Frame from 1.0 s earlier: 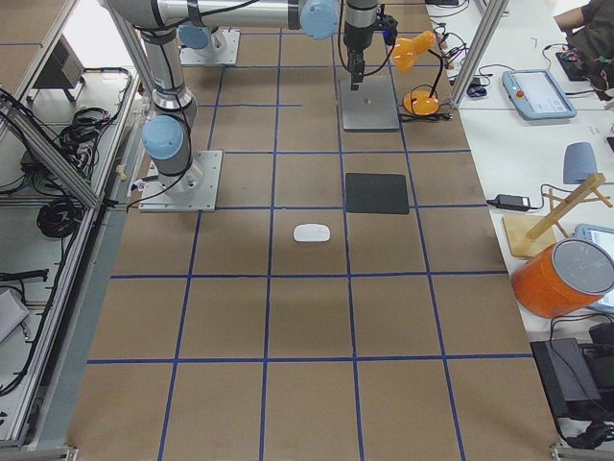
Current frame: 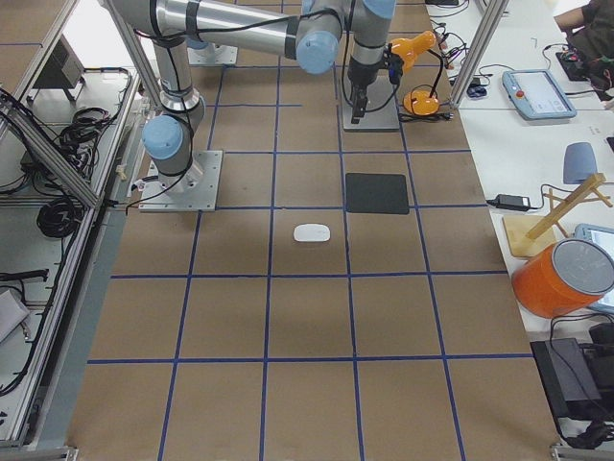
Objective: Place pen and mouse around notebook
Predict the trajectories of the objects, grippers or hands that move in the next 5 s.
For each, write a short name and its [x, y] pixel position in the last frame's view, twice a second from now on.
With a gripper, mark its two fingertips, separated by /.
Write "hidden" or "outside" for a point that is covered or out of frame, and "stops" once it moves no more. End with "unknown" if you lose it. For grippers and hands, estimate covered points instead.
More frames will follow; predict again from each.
white computer mouse: [312, 232] [312, 232] [312, 232] [312, 232] [312, 232] [312, 230] [318, 225] [344, 204] [369, 183] [375, 182] [373, 186]
pink pen: hidden hidden [309, 16] [309, 16] [309, 16] [310, 15] [311, 20] [314, 47] [317, 74] [313, 94] [309, 105]
right gripper: [355, 123]/[357, 116] [337, 176]/[338, 168] [319, 229]/[320, 220] [318, 242]/[317, 232] [318, 242]/[318, 231] [318, 240]/[318, 230] [323, 234]/[323, 224] [349, 213]/[349, 204] [375, 192]/[376, 183] [381, 190]/[382, 181] [380, 185]/[382, 177]
left gripper: outside outside [316, 9]/[316, 4] [313, 19]/[313, 13] [314, 21]/[314, 15] [316, 19]/[316, 14] [318, 22]/[319, 18] [318, 47]/[321, 44] [318, 71]/[323, 71] [311, 89]/[318, 89] [307, 92]/[315, 92]

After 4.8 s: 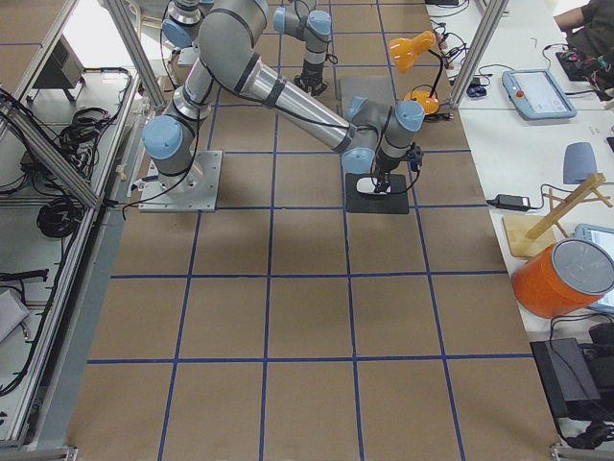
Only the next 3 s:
right gripper: [380, 193]/[381, 184] [381, 170]/[383, 162] [381, 147]/[383, 139] [362, 112]/[364, 106] [346, 83]/[348, 77] [351, 83]/[353, 78] [354, 84]/[355, 78]
left gripper: [306, 99]/[314, 99] [308, 79]/[318, 79] [311, 60]/[322, 60] outside outside outside outside

